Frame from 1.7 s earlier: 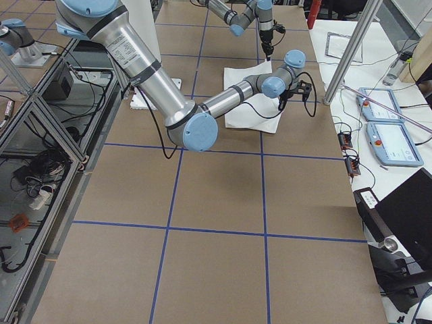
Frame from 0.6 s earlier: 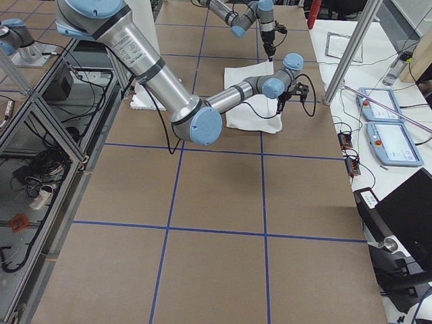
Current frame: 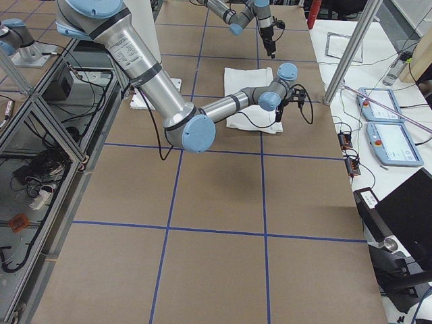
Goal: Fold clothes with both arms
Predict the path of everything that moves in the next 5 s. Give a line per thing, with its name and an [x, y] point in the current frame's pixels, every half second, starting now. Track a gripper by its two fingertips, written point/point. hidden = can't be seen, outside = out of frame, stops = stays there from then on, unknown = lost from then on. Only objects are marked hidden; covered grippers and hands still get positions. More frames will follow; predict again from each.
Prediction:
white cloth: [252, 100] [252, 100] [252, 100] [252, 100] [252, 100] [252, 100] [250, 102] [243, 109] [236, 116] [217, 119] [204, 122]
robot's left gripper: [269, 57]/[272, 59] [268, 48]/[271, 52] [261, 40]/[264, 43] [260, 38]/[263, 41] [260, 38]/[263, 41] [260, 38]/[262, 41] [260, 39]/[262, 42] [261, 38]/[264, 41] [262, 37]/[265, 40] [261, 37]/[264, 40] [255, 43]/[257, 46]
robot's right gripper: [278, 108]/[277, 121] [273, 107]/[271, 122] [243, 112]/[241, 126] [233, 115]/[230, 127] [236, 117]/[234, 126] [237, 119]/[236, 125] [236, 122]/[235, 124] [226, 124]/[226, 124] [203, 126]/[203, 127] [166, 118]/[166, 118] [162, 111]/[161, 120]

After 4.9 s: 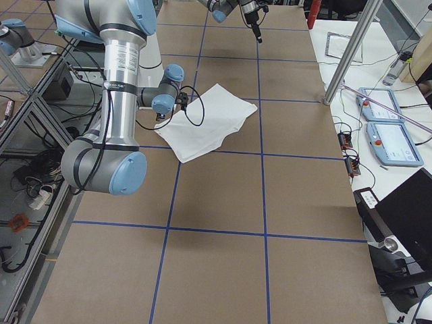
white cloth: [204, 122] [204, 122] [204, 122] [204, 122] [204, 122] [204, 122] [206, 119] [209, 117] [219, 111] [235, 105] [250, 101]
robot's left gripper: [258, 41]/[260, 44] [244, 55]/[246, 57] [223, 75]/[227, 79] [218, 83]/[222, 88] [218, 85]/[221, 89] [217, 85]/[220, 89] [217, 86]/[218, 88] [218, 82]/[218, 82] [236, 76]/[236, 76] [264, 78]/[264, 78] [282, 81]/[282, 81]
robot's right gripper: [158, 114]/[158, 120] [178, 99]/[177, 114] [202, 89]/[201, 105] [208, 87]/[206, 103] [209, 87]/[207, 103] [209, 87]/[208, 103] [210, 87]/[208, 103] [211, 88]/[209, 104] [212, 89]/[210, 105] stops

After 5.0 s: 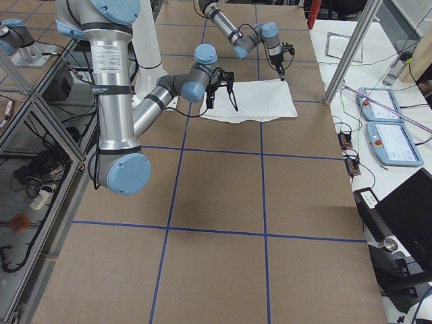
robot's left gripper: [282, 81]/[282, 81] [289, 83]/[289, 83] [288, 77]/[290, 81] [277, 64]/[280, 70] [261, 46]/[262, 51] [250, 40]/[250, 46] [248, 42]/[249, 48] [248, 42]/[249, 48] [248, 43]/[248, 49] stops
robot's right gripper: [214, 92]/[212, 108] [214, 92]/[212, 108] [218, 93]/[217, 109] [224, 86]/[223, 99] [225, 89]/[225, 100] [220, 95]/[222, 105] [215, 98]/[218, 106] [211, 100]/[213, 107] [206, 102]/[209, 107] stops

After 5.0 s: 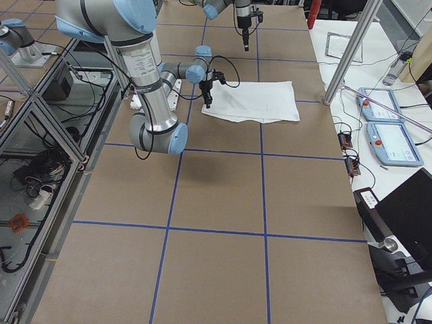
robot's left gripper: [246, 45]/[246, 51] [246, 46]/[246, 52] [246, 46]/[246, 53] [245, 47]/[245, 53] [245, 48]/[245, 54] [243, 50]/[242, 56] [226, 63]/[228, 69] [210, 78]/[213, 84] [210, 85]/[213, 90] stops
robot's right gripper: [206, 105]/[208, 108] [208, 105]/[208, 106] [209, 106]/[209, 106] [208, 117]/[208, 118] [205, 121]/[205, 123] [209, 110]/[211, 120] [217, 97]/[219, 109] [221, 93]/[222, 106] stops

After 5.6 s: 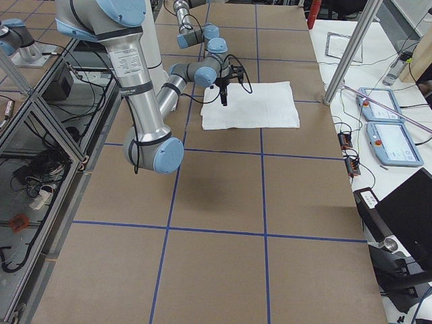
robot's right gripper: [225, 93]/[225, 106] [224, 94]/[224, 106] [214, 98]/[209, 109] [213, 104]/[205, 114] [212, 108]/[203, 117] [208, 109]/[199, 118] [207, 110]/[198, 118] [206, 112]/[199, 118] [205, 112]/[199, 118] [203, 113]/[202, 114] [203, 106]/[202, 107]

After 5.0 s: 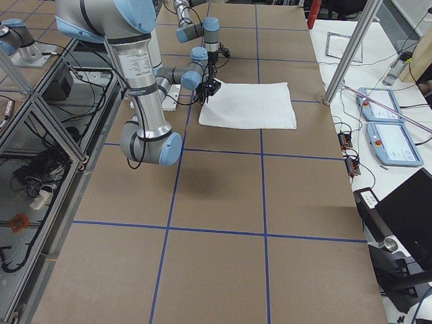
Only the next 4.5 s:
white cloth: [247, 105] [239, 100] [236, 99] [233, 97] [230, 96] [233, 96] [236, 96] [239, 97] stops
robot's left gripper: [211, 83]/[211, 84] [203, 73]/[203, 73] [186, 62]/[186, 62] [194, 59]/[195, 59] [214, 60]/[215, 60] [232, 61]/[233, 61] [244, 66]/[245, 66] [246, 67]/[247, 67] [252, 60]/[258, 62] [253, 56]/[262, 59]
robot's right gripper: [203, 106]/[202, 107] [200, 95]/[199, 96] [185, 84]/[185, 85] [199, 80]/[199, 81] [223, 78]/[222, 79] [240, 79]/[240, 80] [247, 82]/[247, 83] [252, 84]/[251, 85] [258, 77]/[253, 88] [253, 78]/[249, 90]

